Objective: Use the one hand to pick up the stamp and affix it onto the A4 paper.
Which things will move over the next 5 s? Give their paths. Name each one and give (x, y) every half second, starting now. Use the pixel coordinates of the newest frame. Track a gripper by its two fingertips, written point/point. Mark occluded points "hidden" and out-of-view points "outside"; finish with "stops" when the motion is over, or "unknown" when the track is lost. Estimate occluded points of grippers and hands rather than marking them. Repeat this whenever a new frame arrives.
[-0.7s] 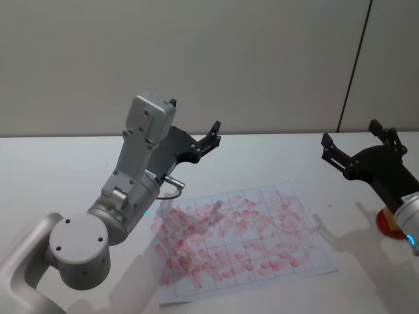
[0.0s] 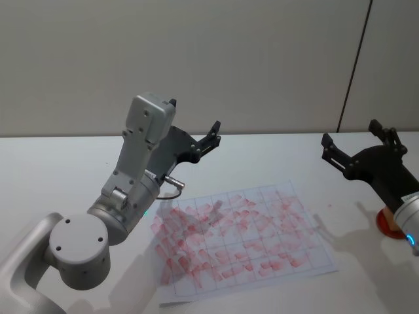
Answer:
wooden stamp: (393, 216) (393, 216) (393, 216) (393, 216) (393, 216) (393, 216) (394, 216) (396, 216) (396, 212) (382, 193) (338, 191)
robot's right gripper: (325, 140)/(369, 127) (325, 140)/(369, 127) (330, 146)/(374, 135) (347, 165)/(392, 159) (357, 190)/(402, 188) (366, 207)/(411, 207) (373, 211)/(411, 210) (386, 216)/(404, 216) (395, 215)/(405, 215) (376, 196)/(386, 195) (325, 194)/(334, 192)

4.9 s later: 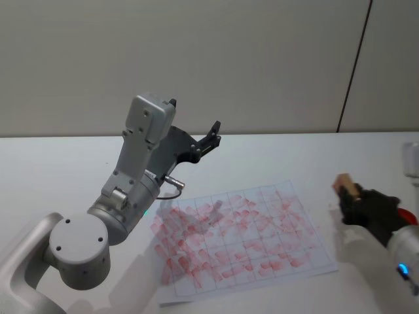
wooden stamp: (346, 188) (303, 202) (275, 213) (268, 217) (262, 220) (290, 203) (318, 185) (350, 195) (376, 207) (387, 212) (394, 215)
gridded A4 paper with red marks: (236, 239) (236, 239) (236, 239) (234, 239) (228, 242) stops
robot's right gripper: (336, 192)/(346, 190) (284, 208)/(293, 205) (269, 219)/(277, 217) (265, 224)/(273, 221) (258, 227)/(266, 223) (266, 203)/(275, 199) (313, 186)/(322, 183) (348, 203)/(358, 201) (372, 213)/(382, 212) (392, 215)/(402, 214) (392, 217)/(412, 215)

